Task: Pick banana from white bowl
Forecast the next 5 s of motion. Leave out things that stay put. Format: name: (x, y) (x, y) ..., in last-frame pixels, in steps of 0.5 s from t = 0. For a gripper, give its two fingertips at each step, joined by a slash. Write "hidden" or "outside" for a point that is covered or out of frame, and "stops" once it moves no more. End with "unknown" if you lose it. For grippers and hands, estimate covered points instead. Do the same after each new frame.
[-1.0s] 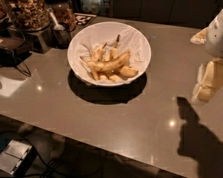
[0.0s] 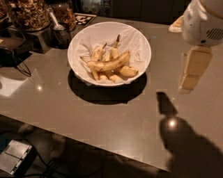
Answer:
robot gripper: (184, 92)/(170, 30) (180, 89)/(160, 25) (172, 83)/(153, 22) (155, 72)/(133, 16) (141, 69)/(118, 19) (127, 69)/(106, 27) (115, 68)/(100, 38) (111, 68)/(100, 47) (111, 71)/(101, 53) (111, 72)/(102, 56) (110, 73)/(103, 60)

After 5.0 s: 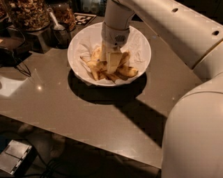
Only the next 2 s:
spotted yellow banana: (108, 64) (109, 63) (109, 61) (113, 56) (118, 54)
robot gripper: (110, 73)/(103, 60) (111, 71)/(104, 59) (113, 69)/(106, 56) (116, 66)/(110, 51) (120, 66)/(115, 49)

